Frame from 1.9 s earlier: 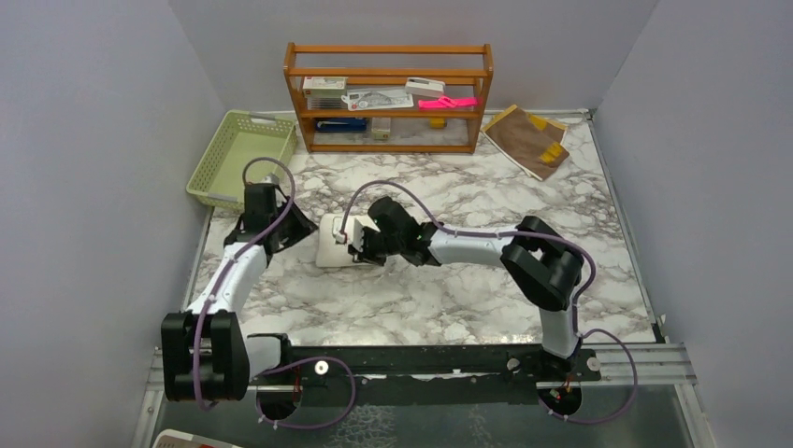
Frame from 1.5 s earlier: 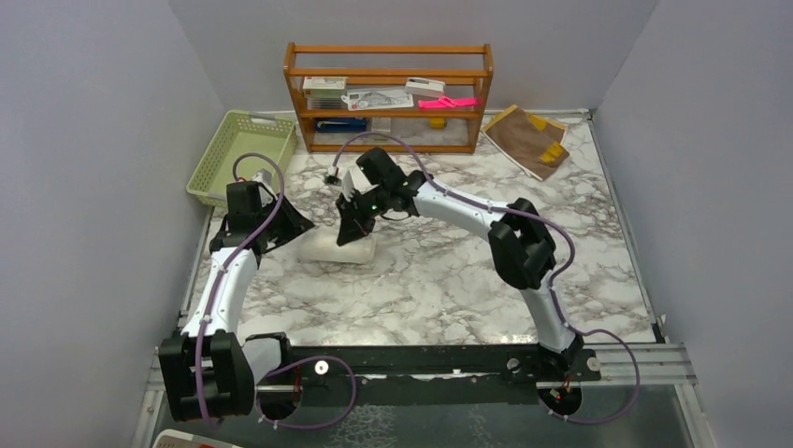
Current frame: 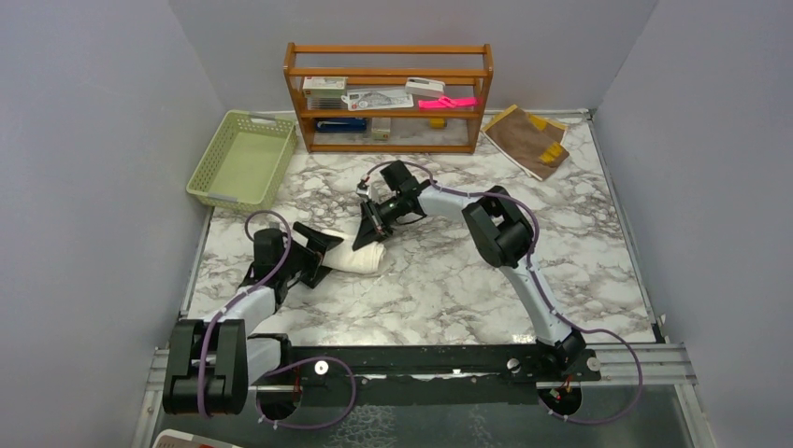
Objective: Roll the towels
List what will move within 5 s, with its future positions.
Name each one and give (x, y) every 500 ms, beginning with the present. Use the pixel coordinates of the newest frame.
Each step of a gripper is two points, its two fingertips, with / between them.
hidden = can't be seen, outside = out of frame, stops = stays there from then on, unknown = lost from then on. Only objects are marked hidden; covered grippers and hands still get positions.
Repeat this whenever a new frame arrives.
white towel: (351, 252) (348, 242) (338, 222) (281, 134) (263, 105) (267, 126) (259, 134) (255, 142) stops
robot's left gripper: (331, 265)/(341, 239) (338, 250)/(340, 244) (324, 213)/(325, 211) (266, 128)/(266, 125) (245, 98)/(246, 96) (251, 124)/(252, 121) (246, 133)/(247, 130) (240, 147)/(253, 125) (226, 149)/(243, 123) (253, 117)/(281, 97) (275, 132)/(304, 114)
robot's right gripper: (356, 250)/(357, 251) (358, 252)/(359, 253) (402, 203)/(409, 208) (427, 212)/(434, 215) (428, 216)/(435, 218) (428, 219)/(435, 222) (428, 219)/(435, 222) (428, 219)/(435, 222) (431, 194)/(450, 193) (509, 147)/(540, 159) (505, 133)/(535, 136)

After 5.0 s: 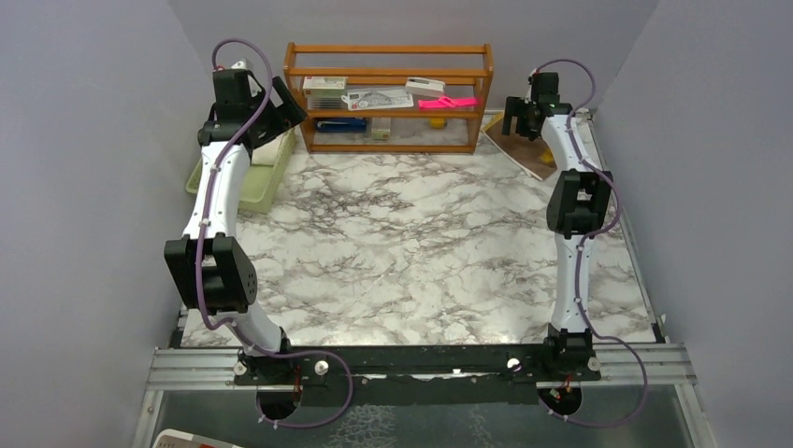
yellow and brown bear towel: (527, 141) (527, 141) (513, 183) (423, 205) (427, 208) (436, 209) (437, 209) (439, 210) (444, 204) (454, 183) (464, 174)
robot's left gripper: (275, 132)/(304, 114) (281, 171)/(310, 154) (296, 178)/(323, 165) (292, 178)/(319, 165) (312, 190)/(340, 180) (327, 214)/(356, 206) (362, 207)/(388, 203) (382, 206)/(400, 204) (395, 210)/(395, 210) (359, 207)/(359, 207) (316, 140)/(316, 140)
robot's right gripper: (505, 133)/(535, 136) (510, 155)/(532, 155) (515, 175)/(517, 176) (388, 192)/(389, 191) (457, 220)/(477, 224) (431, 202)/(452, 195) (433, 200)/(448, 193) (436, 210)/(453, 202) (445, 209)/(451, 207) (463, 181)/(465, 180) (478, 140)/(480, 140)

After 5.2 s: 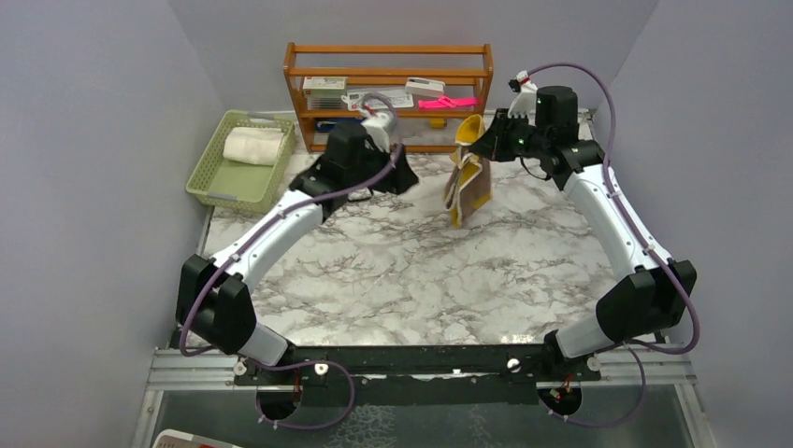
yellow and brown bear towel: (468, 174) (458, 178) (464, 179) (457, 179) (425, 175) (394, 187) (382, 204) (370, 221) (366, 231) (366, 247) (364, 259)
robot's left gripper: (397, 172)/(415, 177) (439, 161)/(459, 178) (453, 165)/(470, 182) (463, 163)/(463, 163) (325, 142)/(325, 142) (280, 162)/(280, 162) (310, 201)/(310, 201) (309, 202)/(309, 202) (309, 203)/(309, 203) (306, 191)/(306, 191) (316, 199)/(316, 199)
robot's right gripper: (472, 147)/(473, 147) (468, 152)/(470, 151) (467, 151)/(469, 151) (467, 153)/(469, 153) (511, 144)/(512, 144) (511, 175)/(519, 178) (466, 234)/(491, 232) (416, 263)/(435, 246) (422, 256)/(424, 255) (442, 206)/(459, 205) (426, 233)/(452, 216)

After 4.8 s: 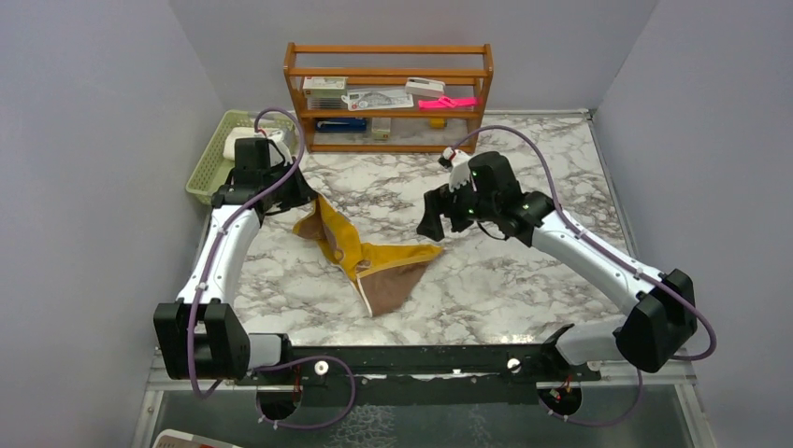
yellow and brown bear towel: (364, 259) (364, 259) (364, 259) (364, 259) (370, 165) (393, 194) (406, 251) (404, 232) (404, 214) (407, 221) (408, 231)
robot's left gripper: (316, 195)/(316, 195) (316, 200)/(316, 200) (316, 203)/(316, 203) (315, 205)/(315, 205) (267, 146)/(268, 146) (263, 169)/(263, 169) (298, 207)/(298, 207) (318, 197)/(318, 197) (324, 178)/(336, 176) (335, 238)/(335, 238) (328, 189)/(344, 184)
robot's right gripper: (419, 228)/(445, 213) (428, 252)/(451, 241) (426, 258)/(447, 256) (432, 258)/(443, 259) (493, 137)/(495, 137) (513, 166)/(514, 166) (518, 194)/(519, 194) (500, 198)/(501, 198) (466, 186)/(476, 187) (471, 232)/(479, 235) (475, 194)/(494, 201)

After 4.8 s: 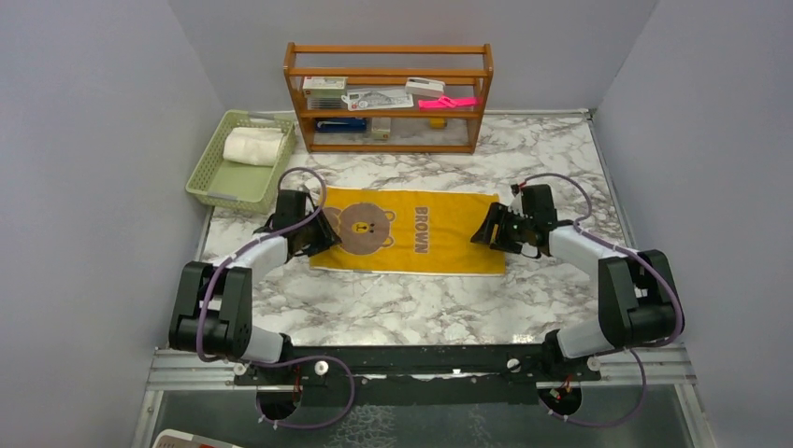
yellow and brown bear towel: (408, 231) (408, 231) (408, 231) (408, 231) (411, 224) (417, 211) (421, 210) (422, 218) (422, 220) (421, 220) (387, 217)
robot's left gripper: (331, 244)/(340, 239) (314, 181)/(330, 178) (314, 186)/(327, 184) (318, 190)/(323, 189) (319, 189)/(319, 189) (326, 157)/(326, 157) (325, 180)/(325, 180) (324, 203)/(324, 203) (309, 208)/(331, 202) (327, 221)/(341, 215) (329, 230)/(329, 230)
robot's right gripper: (473, 238)/(491, 244) (477, 182)/(497, 187) (485, 193)/(505, 196) (489, 196)/(505, 197) (496, 199)/(497, 199) (507, 155)/(508, 155) (517, 195)/(518, 196) (516, 214)/(517, 215) (527, 207)/(546, 215) (506, 198)/(525, 203) (502, 198)/(520, 203)

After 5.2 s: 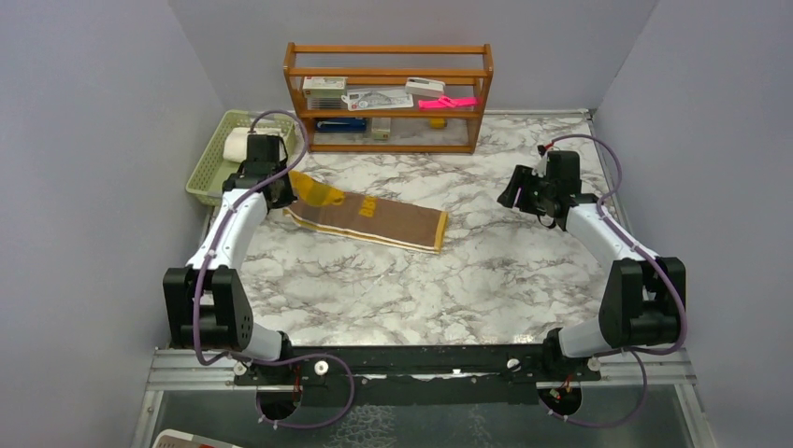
yellow and brown bear towel: (364, 215) (377, 220) (390, 225) (401, 228) (404, 226) (407, 223) (411, 219) (405, 220) (399, 222) stops
robot's left gripper: (287, 200)/(287, 200) (388, 209)/(388, 209) (414, 219)/(414, 219) (392, 195)/(419, 197) (369, 202)/(380, 200) (358, 216)/(374, 212) (361, 213)/(383, 210) (372, 230)/(376, 229) (399, 263)/(415, 257) (358, 219)/(382, 209) (359, 239)/(381, 231)
robot's right gripper: (500, 199)/(518, 204) (497, 204)/(515, 208) (496, 204)/(514, 208) (479, 211)/(499, 214) (398, 202)/(411, 200) (435, 213)/(447, 213) (426, 194)/(440, 191) (421, 233)/(432, 233) (399, 197)/(409, 194) (415, 246)/(428, 219) (404, 258)/(402, 242)

